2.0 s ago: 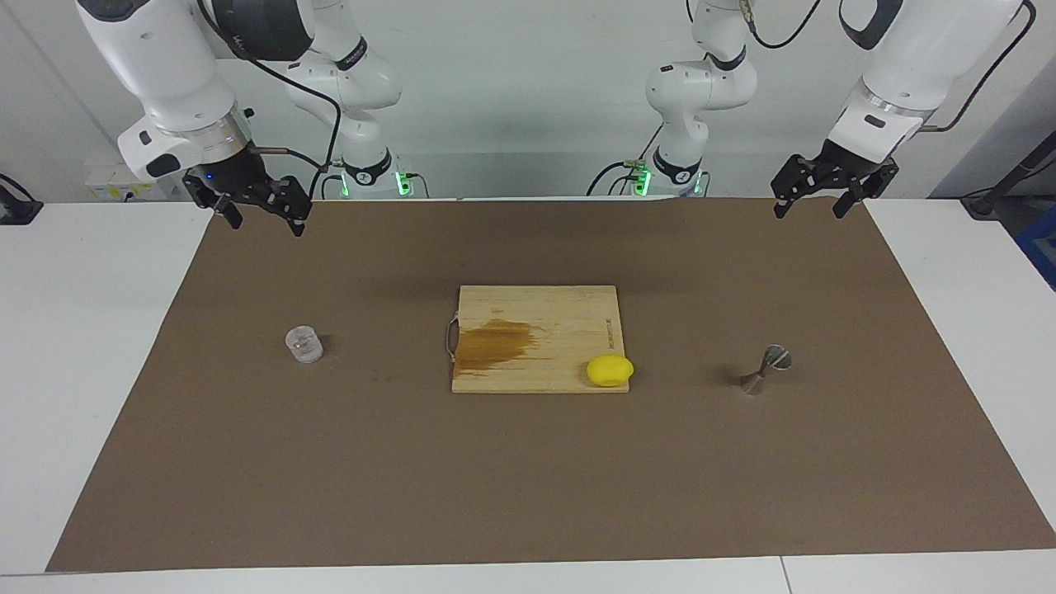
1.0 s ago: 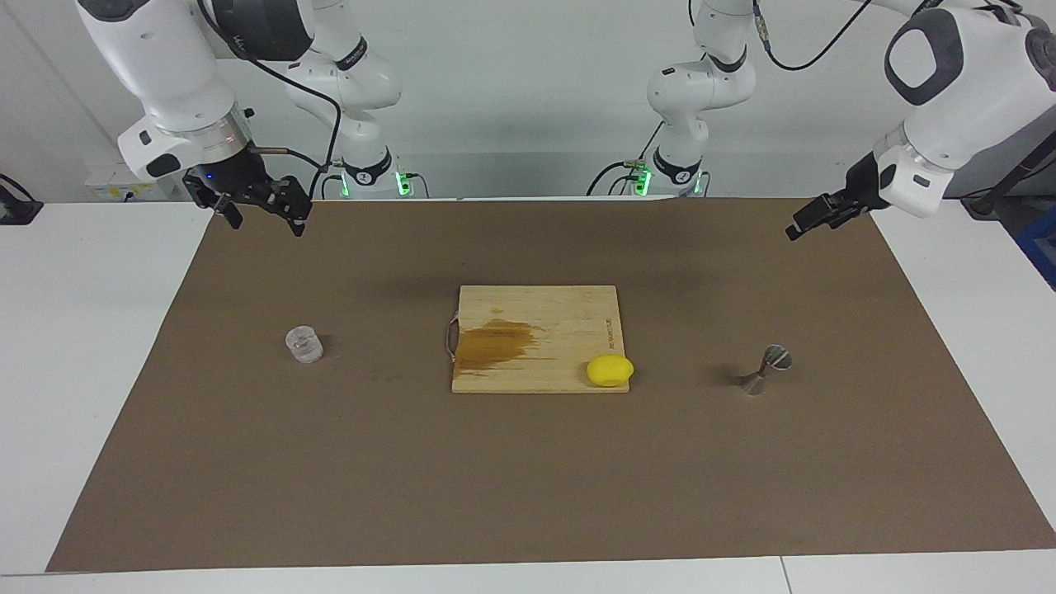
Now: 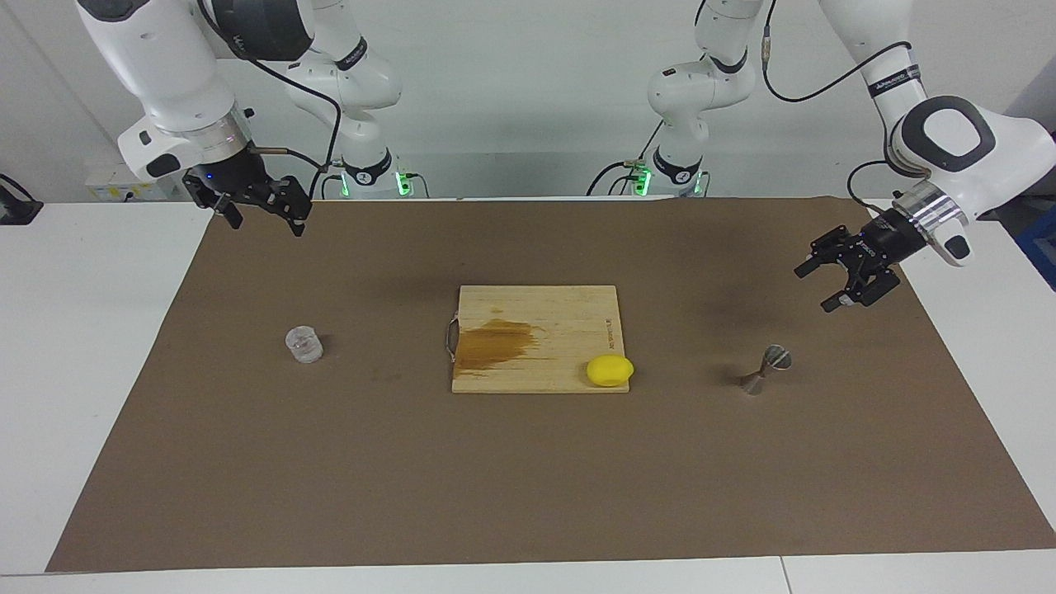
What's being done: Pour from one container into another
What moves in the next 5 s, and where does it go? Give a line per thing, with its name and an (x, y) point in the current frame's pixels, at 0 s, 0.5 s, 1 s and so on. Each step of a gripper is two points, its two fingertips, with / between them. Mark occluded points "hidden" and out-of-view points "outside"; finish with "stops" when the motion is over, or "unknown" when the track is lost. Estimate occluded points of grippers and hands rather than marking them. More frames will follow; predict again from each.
metal jigger: (767, 370) (767, 370) (767, 370) (767, 370) (767, 370) (767, 370) (767, 370) (767, 370) (767, 370) (760, 372) (718, 369)
robot's left gripper: (832, 311)/(800, 280) (843, 317)/(798, 287) (841, 320)/(795, 291) (841, 327)/(795, 296) (844, 330)/(799, 300) (846, 341)/(802, 312) (821, 359)/(775, 332) (813, 368)/(767, 344) (802, 371)/(763, 351) (791, 372)/(766, 358) (716, 363)/(692, 344)

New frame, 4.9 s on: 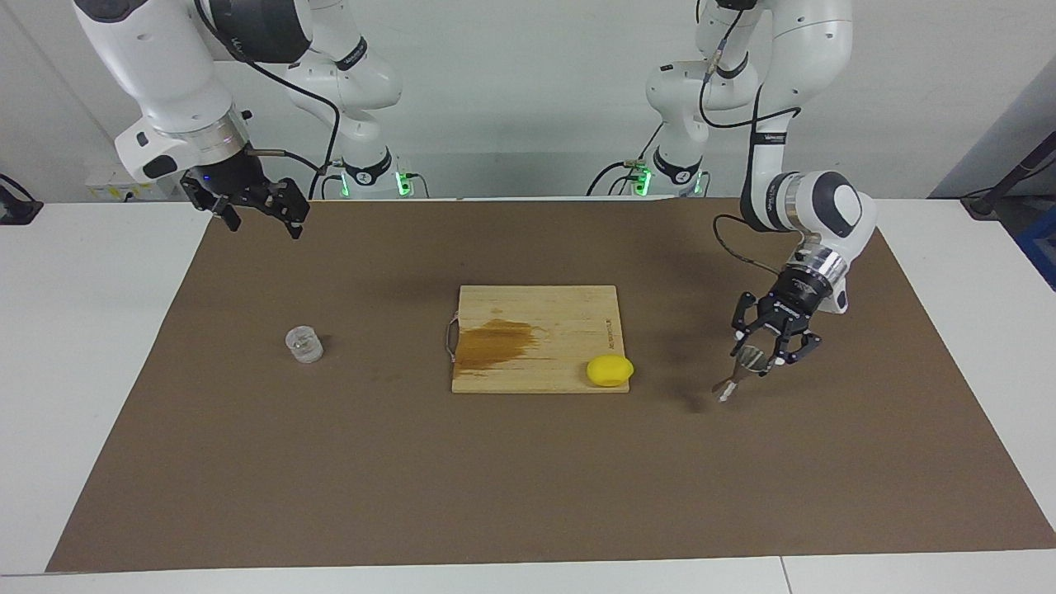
metal jigger: (739, 375) (582, 336) (511, 325) (497, 327) stops
robot's left gripper: (734, 367)/(709, 349) (589, 337)/(571, 317) (513, 325)/(499, 305) (502, 331)/(488, 310) (504, 334)/(489, 312) (504, 332)/(480, 295) (527, 324)/(496, 287) (645, 347)/(606, 319) (788, 372)/(755, 353) (778, 340)/(810, 319) (782, 238)/(836, 238)
robot's right gripper: (238, 226)/(296, 233) (239, 227)/(296, 234) (238, 227)/(295, 234) (238, 225)/(291, 238) (260, 242)/(281, 278) (269, 256)/(267, 299) (265, 294)/(261, 337) (273, 326)/(270, 365) (295, 333)/(290, 371) (308, 332)/(305, 362) (311, 337)/(308, 357)

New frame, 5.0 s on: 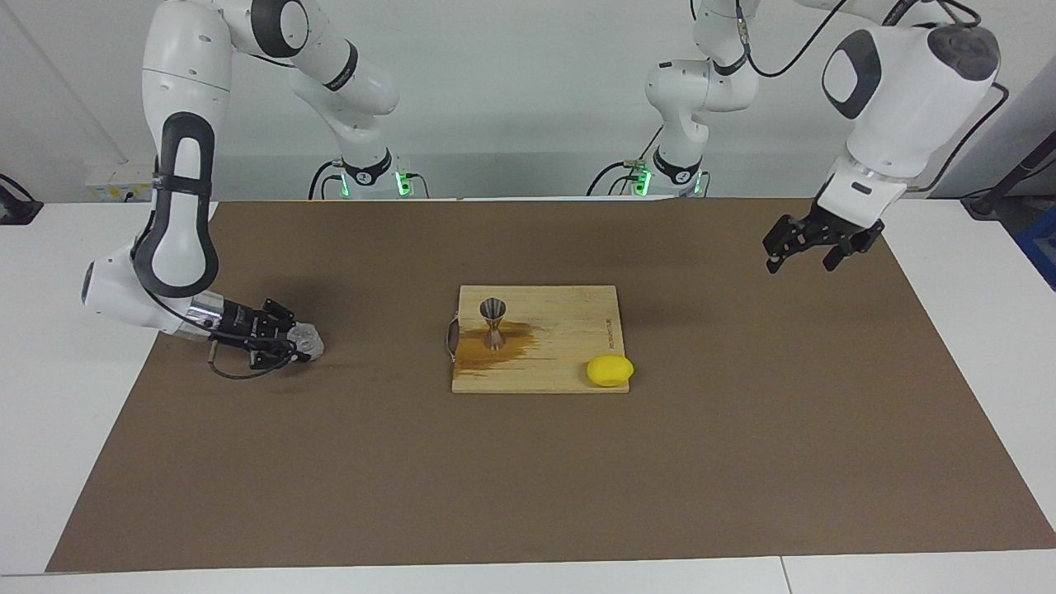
small clear glass: (305, 342) (330, 332) (374, 324) (420, 317) (456, 310) (463, 307) stops
robot's left gripper: (783, 237)/(837, 236) (791, 209)/(847, 210) stops
robot's right gripper: (310, 337)/(308, 357) (321, 329)/(319, 350) (376, 320)/(374, 343) (423, 317)/(421, 340) (448, 310)/(450, 331) (455, 307)/(461, 327) (459, 305)/(470, 323) (458, 305)/(471, 323) (463, 303)/(475, 320) (463, 303)/(472, 322) (453, 309)/(457, 330)

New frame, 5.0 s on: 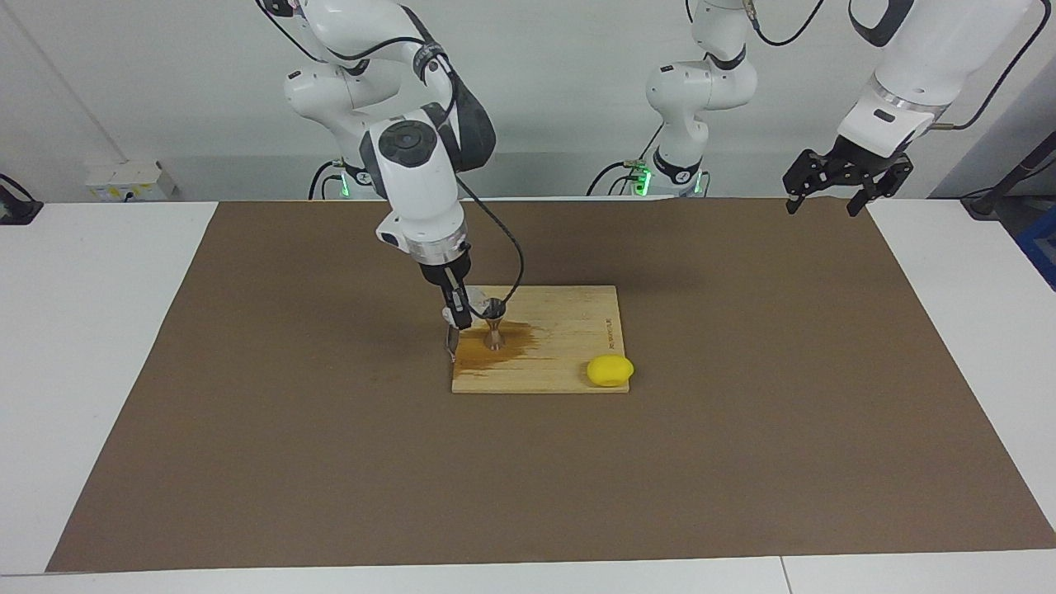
small clear glass: (465, 305) (391, 331) (341, 338) (324, 342) stops
robot's right gripper: (453, 309)/(457, 330) (394, 327)/(392, 349) (343, 334)/(338, 356) (324, 342)/(320, 364) (329, 340)/(325, 364) (291, 327)/(282, 364) (288, 316)/(303, 343) (301, 297)/(346, 309) (241, 260)/(299, 266) (231, 246)/(291, 252) (235, 232)/(295, 236)

